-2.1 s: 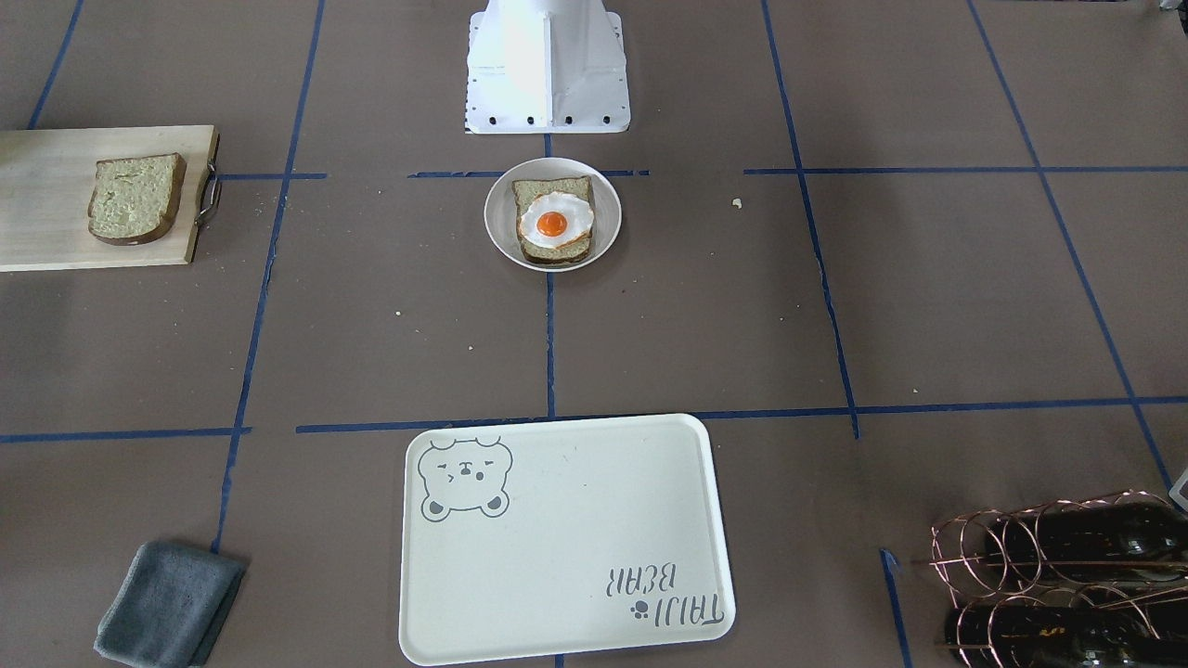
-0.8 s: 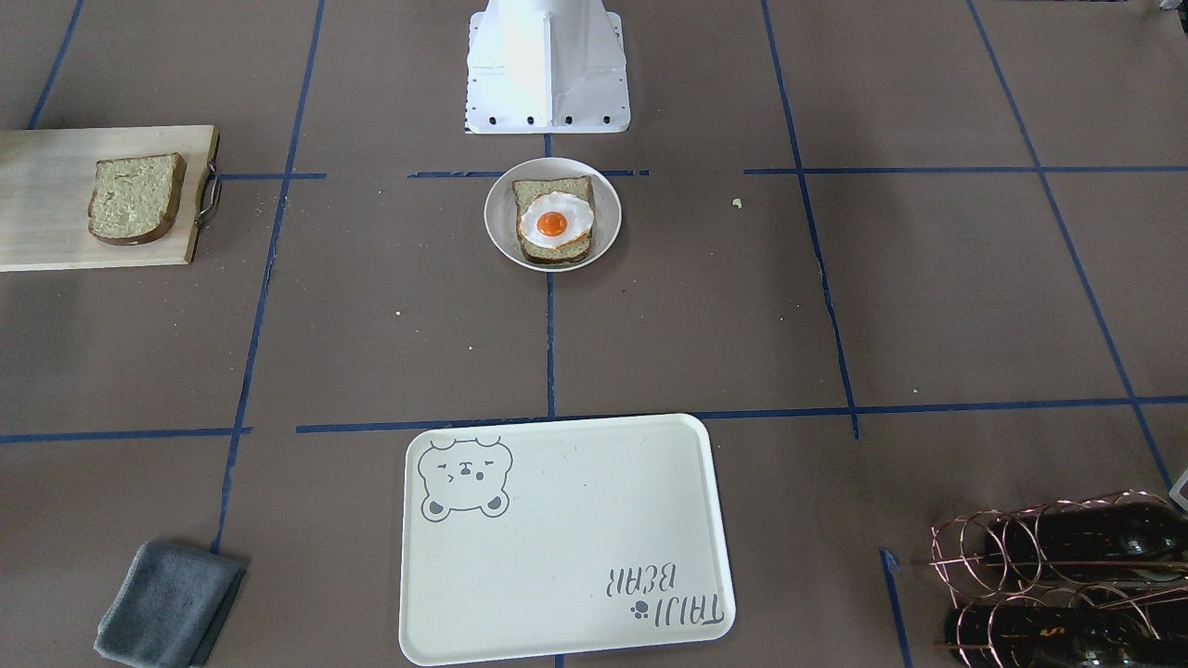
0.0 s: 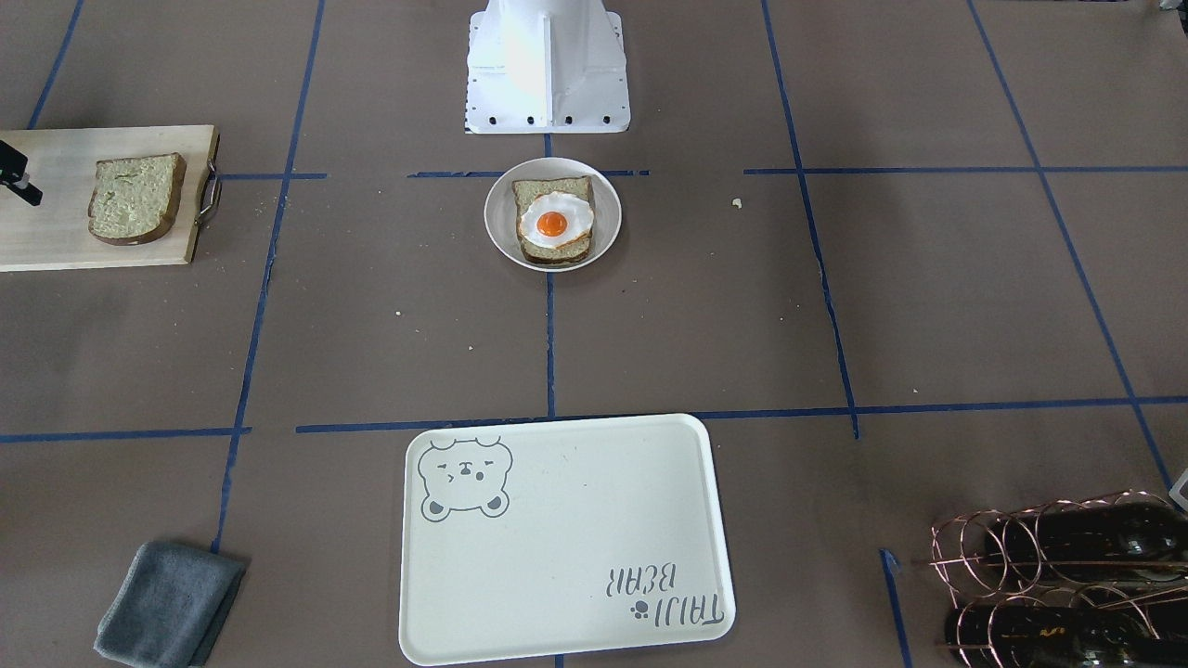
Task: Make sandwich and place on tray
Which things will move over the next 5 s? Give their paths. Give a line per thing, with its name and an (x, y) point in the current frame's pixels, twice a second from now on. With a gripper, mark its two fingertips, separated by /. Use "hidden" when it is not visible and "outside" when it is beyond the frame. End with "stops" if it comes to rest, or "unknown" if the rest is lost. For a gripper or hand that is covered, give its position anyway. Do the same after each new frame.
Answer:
plain bread slice: (136, 199) (136, 199) (136, 199) (136, 199) (137, 199) (151, 199) (165, 200) (215, 203) (333, 212) (452, 221) (547, 212)
robot's right gripper: (44, 204)/outside (102, 213)/(49, 229) (113, 209)/(74, 222) (113, 209)/(79, 220) (108, 213)/(89, 219) (101, 215)/(98, 216) (112, 209)/(109, 210) (150, 211)/(147, 213) (234, 236)/(232, 238) (394, 239)/(392, 241) (525, 218)/(522, 219)

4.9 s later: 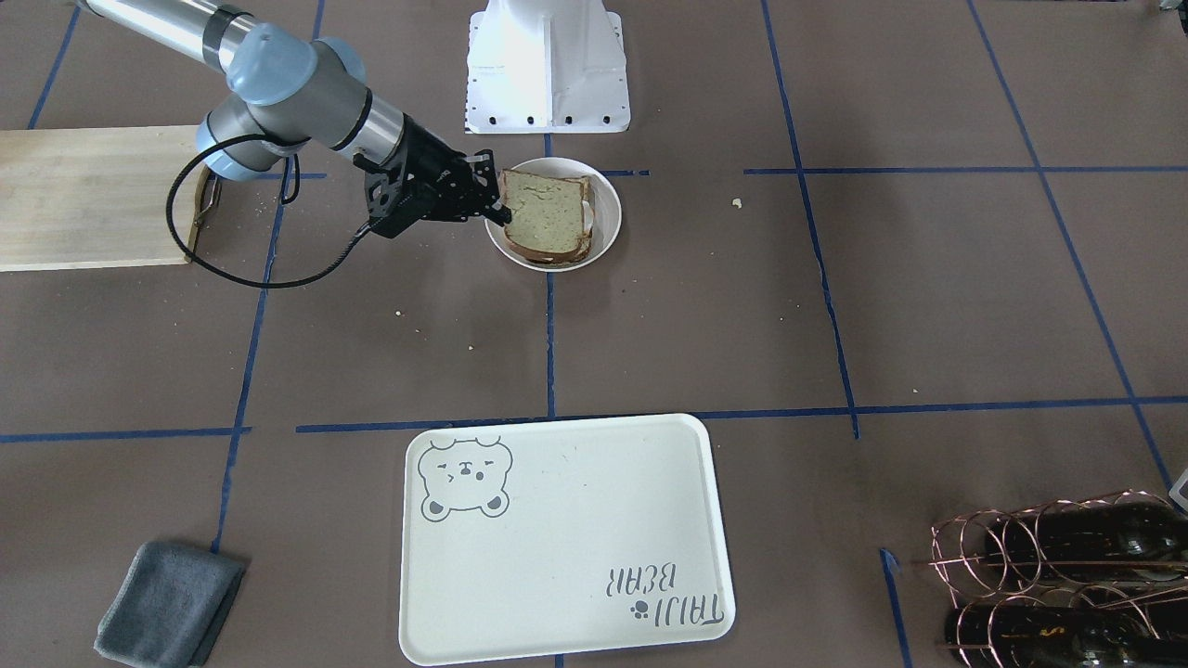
robot's left gripper: outside outside outside outside outside (1116, 296)/(1040, 256) (831, 273)/(769, 237) (682, 237)/(625, 212) (634, 237)/(607, 228) (623, 235)/(604, 230) (613, 236)/(607, 234)
robot's right gripper: (506, 223)/(504, 225) (533, 213)/(531, 214) (519, 229)/(494, 241) (430, 296)/(369, 308) (219, 342)/(141, 360) outside outside stops

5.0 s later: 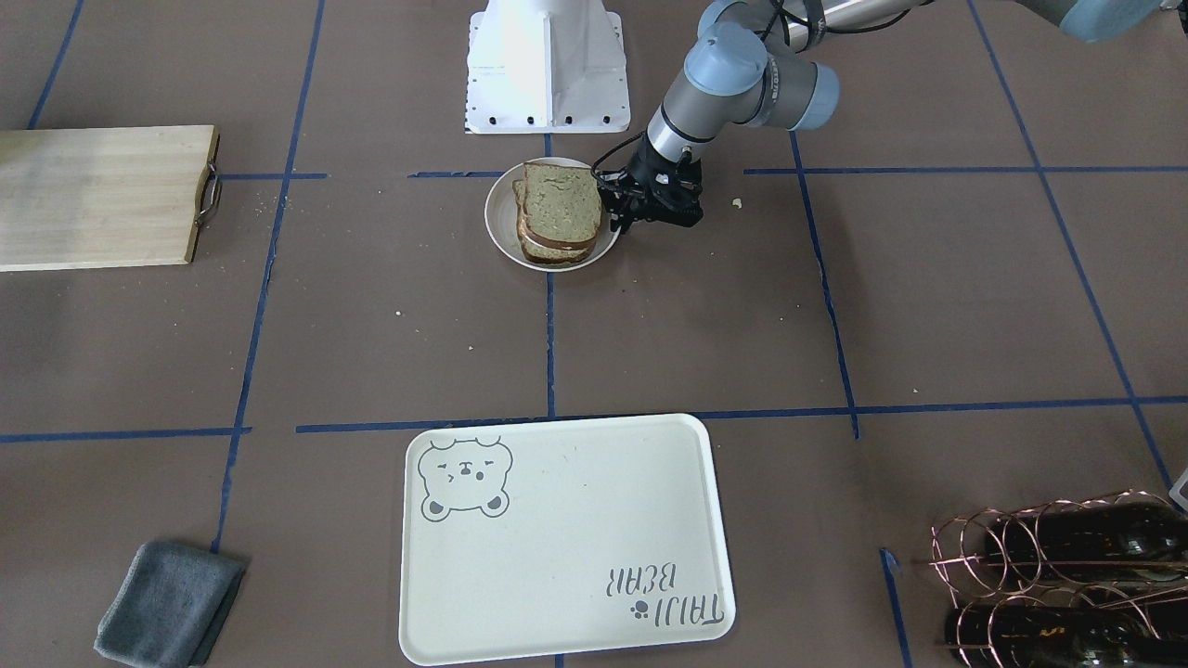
plain bread slice: (561, 206) (571, 230) (582, 254) (574, 336) (560, 435) (548, 506) (551, 520) stops
round white plate: (551, 215) (562, 240) (573, 265) (567, 347) (557, 444) (548, 516) (553, 529) stops
bread slice topped with egg: (553, 219) (563, 245) (573, 271) (568, 352) (558, 449) (550, 520) (555, 533) stops
robot's left gripper: (613, 236)/(607, 234) (605, 232)/(603, 231) (632, 266)/(630, 266) (664, 343)/(661, 343) (652, 451)/(649, 451) (626, 520)/(622, 520) (650, 535)/(612, 535) (724, 528)/(644, 519) (888, 448)/(804, 426) (1106, 357)/(1015, 331) outside

